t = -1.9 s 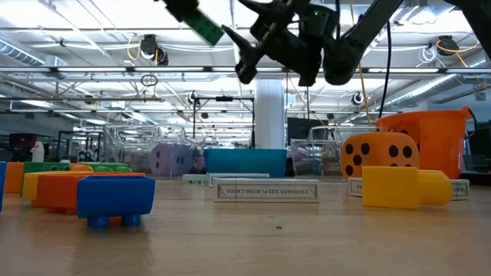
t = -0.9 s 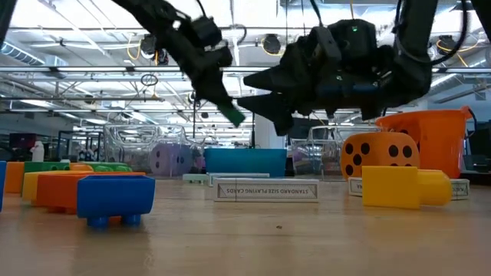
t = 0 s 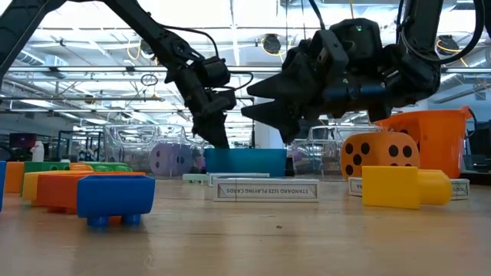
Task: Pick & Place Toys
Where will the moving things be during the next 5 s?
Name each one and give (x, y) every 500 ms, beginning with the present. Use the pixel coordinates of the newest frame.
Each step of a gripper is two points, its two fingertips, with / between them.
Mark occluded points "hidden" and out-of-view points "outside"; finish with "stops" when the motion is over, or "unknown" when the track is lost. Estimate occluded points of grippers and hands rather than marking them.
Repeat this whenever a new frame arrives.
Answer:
robot's left gripper: (225, 151)/(228, 149) (225, 130)/(232, 128) (209, 48)/(212, 40) (187, 69)/(186, 60) (160, 88)/(152, 74) (129, 57)/(116, 42) (123, 44)/(103, 23) (134, 36)/(119, 18) (150, 56)/(143, 44) (149, 59)/(140, 47) (147, 70)/(138, 58)
robot's right gripper: (245, 91)/(240, 111) (245, 97)/(241, 115) (246, 98)/(241, 117) (244, 100)/(240, 118) (244, 100)/(240, 116) (240, 102)/(240, 114) (238, 73)/(247, 76) (274, 13)/(282, 16) (272, 36)/(272, 43) (245, 79)/(247, 90) (246, 84)/(249, 106)

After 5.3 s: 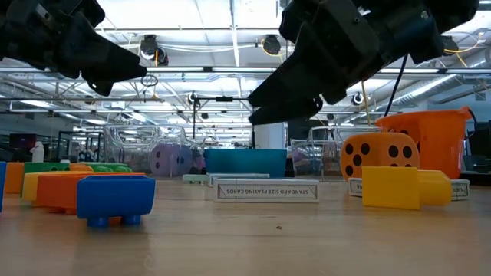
white playing card box: (266, 190) (266, 190) (266, 190) (266, 190) (266, 190) (263, 188) (245, 128) (259, 70) (288, 83) (297, 107) (306, 130)
robot's left gripper: (146, 69)/(139, 59) (148, 69)/(140, 58) (150, 71)/(142, 59) (150, 71)/(142, 60) (150, 71)/(142, 60) (150, 71)/(142, 60) (149, 71)/(142, 60) (149, 71)/(142, 60) (149, 71)/(142, 60) (151, 73)/(145, 62) (159, 79)/(155, 72)
robot's right gripper: (243, 109)/(247, 126) (252, 153)/(252, 156) (267, 169)/(265, 169) (280, 182)/(276, 179) (285, 188)/(280, 183) (286, 188)/(279, 182) (263, 125)/(258, 128) (275, 69)/(279, 74) (297, 81)/(307, 82) (318, 103)/(328, 105) (326, 127)/(335, 128)

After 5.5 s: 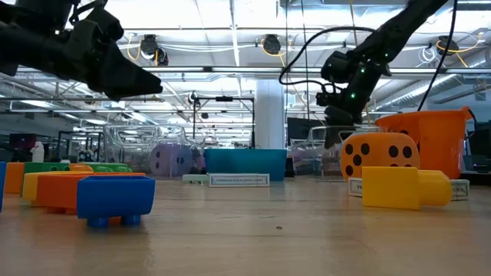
white playing card box: (315, 154) (315, 156) (316, 158) (318, 161) (319, 163) (322, 167) (328, 175) stops
robot's left gripper: (163, 87)/(161, 81) (163, 92)/(161, 86) (162, 94)/(160, 89) (162, 95)/(160, 89) (162, 95)/(160, 89) (162, 95)/(160, 89) (163, 95)/(162, 92) (164, 110)/(167, 111) (174, 92)/(174, 90) (161, 61)/(148, 49) (125, 111)/(116, 101)
robot's right gripper: (327, 147)/(334, 146) (327, 151)/(334, 149) (327, 151)/(335, 150) (331, 156)/(338, 154) (331, 157)/(338, 155) (329, 156)/(337, 154) (304, 131)/(310, 127) (274, 98)/(282, 99) (261, 89)/(263, 96) (252, 56)/(252, 72) (233, 116)/(236, 116)

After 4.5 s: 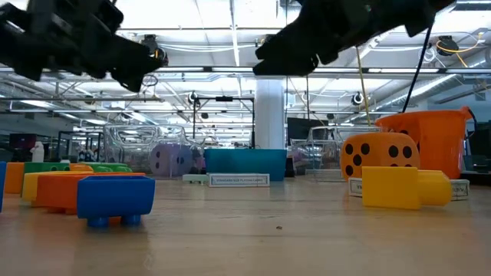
light green toy block: (106, 173) (106, 173) (106, 173) (109, 173) (113, 173) (120, 154) (141, 116) (172, 62) (209, 49) (226, 48) (229, 48)
robot's left gripper: (161, 61)/(148, 49) (125, 111)/(116, 101) (102, 160)/(107, 151) (99, 167)/(103, 156) (104, 178)/(108, 169) (113, 167)/(113, 166) (138, 117)/(137, 116) (170, 63)/(169, 62) (204, 50)/(204, 49) (230, 47)/(230, 47) (229, 49)/(229, 48)
robot's right gripper: (252, 56)/(252, 72) (233, 116)/(236, 116) (229, 88)/(224, 103) (231, 94)/(225, 107) (232, 97)/(227, 112) (233, 99)/(228, 113) (226, 80)/(224, 103) (214, 42)/(212, 81) (213, 20)/(211, 59) (213, 18)/(211, 55) (213, 21)/(212, 45)

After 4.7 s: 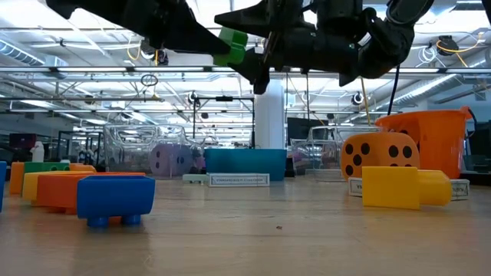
light green toy block: (230, 47) (229, 49) (229, 53) (230, 66) (238, 89) (249, 98) (265, 147) hidden hidden hidden hidden
robot's left gripper: (229, 49)/(229, 49) (230, 49)/(229, 48) (228, 48)/(227, 43) (174, 36)/(167, 26) (138, 80)/(129, 72) (136, 95)/(124, 84) (141, 91)/(131, 82) (140, 96)/(128, 86) stops
robot's right gripper: (214, 18)/(211, 49) (213, 25)/(212, 42) (213, 25)/(212, 41) (214, 43)/(214, 56) (208, 83)/(212, 89) (238, 96)/(241, 97) (251, 149)/(254, 148) (261, 161)/(263, 159) (260, 164)/(263, 162) (256, 153)/(260, 151) (249, 77)/(253, 81)

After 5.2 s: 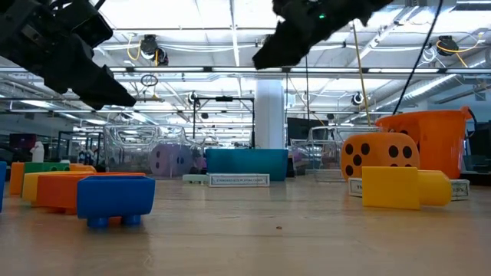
robot's left gripper: (136, 101)/(126, 92) (141, 90)/(132, 80) (141, 89)/(132, 80) (146, 89)/(139, 81) (145, 92)/(138, 84) (145, 92)/(138, 84) (145, 92)/(138, 84) (145, 92)/(138, 84) (143, 95)/(136, 88) stops
robot's right gripper: (253, 57)/(255, 64) (289, 16)/(283, 26) (299, 48)/(296, 55) (342, 100)/(338, 103) (343, 98)/(339, 103) (343, 98)/(339, 103) (360, 107)/(353, 111) (364, 106)/(352, 117) (381, 136)/(352, 137) (389, 143)/(358, 140) (366, 140)/(347, 140)

